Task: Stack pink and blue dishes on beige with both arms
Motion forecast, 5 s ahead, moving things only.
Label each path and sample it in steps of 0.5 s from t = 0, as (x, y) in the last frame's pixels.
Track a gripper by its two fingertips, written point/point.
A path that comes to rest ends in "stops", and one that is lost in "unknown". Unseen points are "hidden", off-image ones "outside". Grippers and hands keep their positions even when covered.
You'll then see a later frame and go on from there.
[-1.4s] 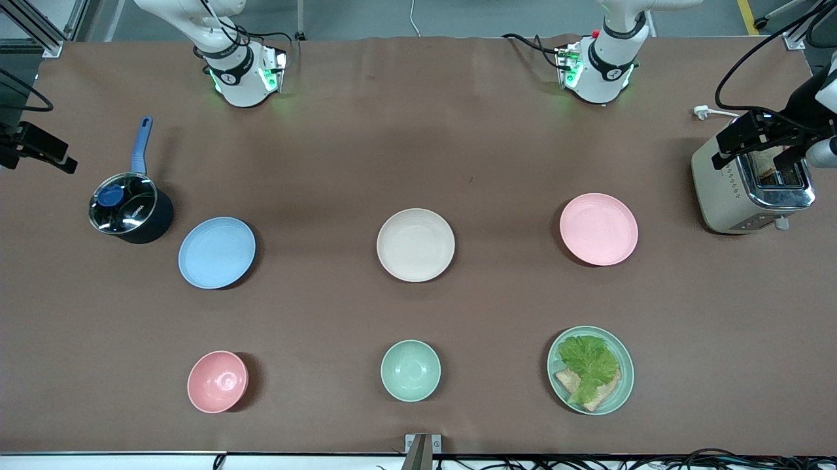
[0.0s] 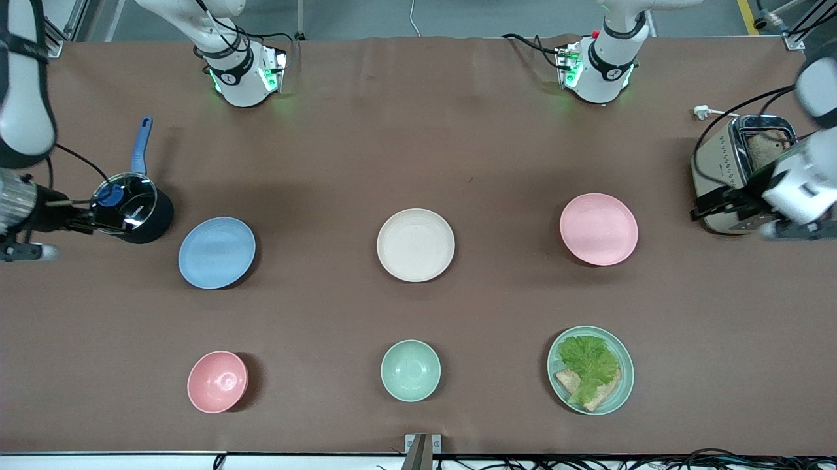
pink plate: (599, 228) (599, 228) (599, 228) (597, 228) (587, 233) (531, 232) (453, 228) (420, 230) (418, 238) (416, 244) (416, 244)
blue plate: (217, 252) (217, 252) (217, 252) (218, 253) (203, 252) (203, 251) (216, 249) (254, 245) (311, 240) (364, 235) (383, 237)
robot's left gripper: (693, 219)/(735, 219) (642, 242)/(676, 244) (623, 235)/(652, 235) (623, 229)/(635, 229) (628, 233)/(629, 233) (573, 234)/(575, 234) (482, 217)/(484, 217) (447, 236)/(449, 236) (438, 243)/(456, 244) (480, 236)/(518, 235) (596, 222)/(642, 220)
robot's right gripper: (95, 231)/(131, 230) (145, 253)/(174, 249) (171, 256)/(193, 252) (185, 256)/(196, 254) (180, 253)/(182, 253) (129, 244)/(131, 244) (168, 240)/(170, 240) (200, 242)/(203, 243) (261, 241)/(264, 242) (330, 226)/(332, 227) (377, 220)/(379, 220)

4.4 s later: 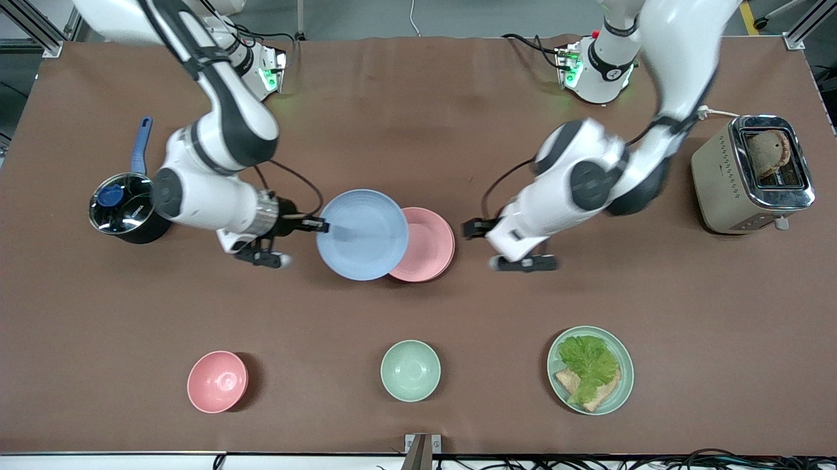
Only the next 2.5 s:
blue plate: (362, 235) (381, 237) (400, 239) (417, 240) stops
robot's left gripper: (468, 236)/(505, 237) (587, 224)/(631, 221) (684, 188)/(737, 192) (705, 154)/(762, 157) (725, 155)/(783, 157) (719, 160)/(776, 161)
robot's right gripper: (324, 227)/(326, 228) (374, 220)/(376, 220) (383, 223)/(385, 223) (373, 229)/(387, 230) (262, 228)/(298, 230) (99, 197)/(142, 208)

